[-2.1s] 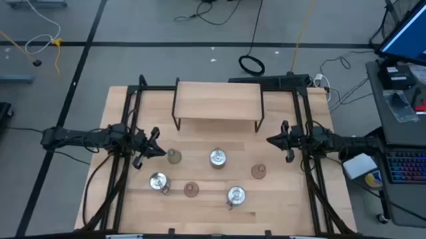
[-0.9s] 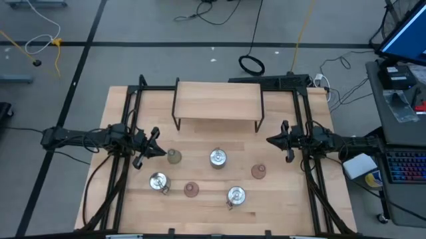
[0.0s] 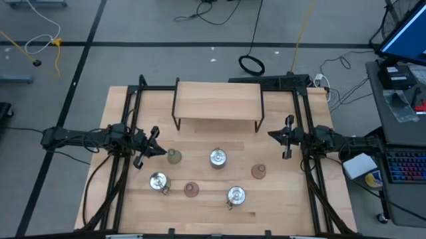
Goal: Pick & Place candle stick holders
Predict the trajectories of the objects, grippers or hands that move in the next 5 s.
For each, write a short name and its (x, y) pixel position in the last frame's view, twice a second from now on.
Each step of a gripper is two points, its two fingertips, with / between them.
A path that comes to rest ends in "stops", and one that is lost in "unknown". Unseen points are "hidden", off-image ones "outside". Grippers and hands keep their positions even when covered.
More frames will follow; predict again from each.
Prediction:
robot's right gripper: (267, 134)/(267, 134) (278, 122)/(278, 122) (261, 136)/(261, 136) (270, 150)/(270, 150) (270, 156)/(270, 154) (267, 160)/(265, 150) (264, 171)/(259, 160) (262, 170)/(257, 160) (262, 173)/(257, 163) (262, 173)/(257, 162) (265, 172)/(260, 164)

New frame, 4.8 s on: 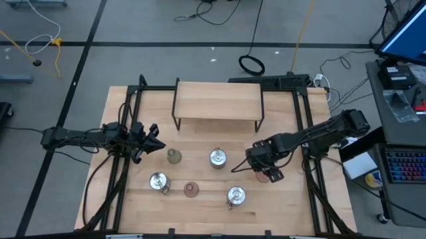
pink glass candlestick holder: (262, 175) (263, 175) (262, 173) (254, 160) (248, 126) (246, 90) (248, 81) (248, 86) (247, 88) stops
robot's right gripper: (265, 173)/(260, 163) (264, 170)/(261, 165) (263, 168)/(263, 167) (257, 160)/(257, 159) (250, 122)/(250, 121) (252, 80)/(253, 79) (251, 77)/(252, 76) (251, 82)/(252, 81) stops

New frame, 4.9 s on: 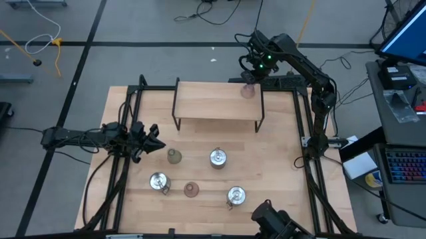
robot's left gripper: (165, 146)/(165, 147) (165, 146)/(165, 147) (165, 146)/(165, 147) (165, 146)/(165, 147) (165, 146)/(165, 147) (165, 146)/(165, 147) (165, 146)/(165, 147) (162, 144)/(161, 144) (160, 137)/(159, 137) (161, 132)/(160, 133) (163, 130)/(163, 131)
robot's right gripper: (251, 84)/(252, 83) (249, 84)/(250, 83) (248, 84)/(250, 83) (247, 83)/(249, 82) (247, 84)/(249, 83) (250, 82)/(252, 81) (260, 97)/(261, 95) (279, 99)/(279, 99) (283, 100)/(283, 100) (286, 108)/(286, 108) (291, 115)/(291, 115)

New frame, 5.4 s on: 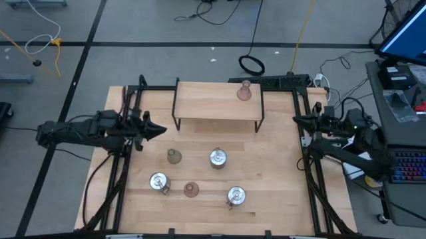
robot's left gripper: (169, 130)/(169, 130) (177, 143)/(178, 143) (176, 152)/(176, 153) (169, 151)/(169, 152) (169, 148)/(170, 149) (169, 148)/(170, 149) (169, 148)/(170, 149) (169, 148)/(170, 149) (168, 145)/(172, 148) (167, 147)/(172, 151) (167, 149)/(172, 152)
robot's right gripper: (292, 118)/(292, 118) (281, 120)/(281, 120) (278, 122)/(278, 122) stops

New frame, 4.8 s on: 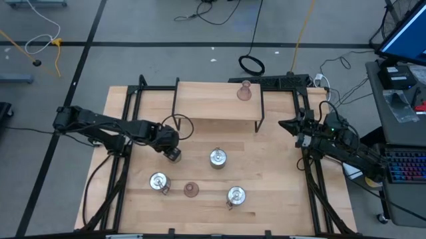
green glass candlestick holder: (174, 156) (174, 155) (176, 154) (197, 134) (211, 116) (219, 109) (225, 104) (231, 98) (233, 90) (234, 94) (234, 99)
robot's left gripper: (167, 148)/(172, 152) (169, 150)/(170, 151) (169, 150)/(170, 151) (190, 130)/(191, 130) (202, 113)/(202, 114) (213, 106)/(214, 107) (221, 98)/(222, 99) (224, 94)/(225, 95) (226, 87)/(227, 88) (228, 91)/(229, 92) (226, 94)/(227, 94)
robot's right gripper: (278, 122)/(278, 122) (278, 122)/(278, 122) (278, 122)/(278, 122) (278, 122)/(278, 122) (278, 122)/(278, 122) (277, 118)/(277, 118) (263, 114)/(263, 114) (256, 106)/(256, 106) (250, 97)/(250, 97) (254, 99)/(254, 99) (253, 100)/(253, 100)

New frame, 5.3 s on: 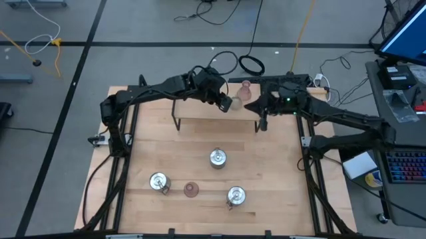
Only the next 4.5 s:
green glass candlestick holder: (234, 103) (236, 104) (237, 105) (238, 106) (238, 105) (239, 103) (243, 99) (245, 97) (246, 100) (248, 104)
robot's left gripper: (228, 98)/(229, 99) (227, 102)/(228, 102) (231, 102)/(232, 103) (231, 103)/(232, 104) (231, 102)/(233, 104) (224, 95)/(228, 98) (214, 92)/(219, 97) (211, 98)/(217, 103) (212, 101)/(217, 106) (211, 102)/(216, 107)
robot's right gripper: (243, 106)/(243, 106) (235, 108)/(236, 101) (230, 108)/(233, 98) (229, 107)/(231, 101) (229, 107)/(230, 102) (233, 103)/(235, 98) (238, 98)/(241, 94) (241, 97)/(245, 93) (241, 95)/(245, 92) (245, 98)/(249, 95)

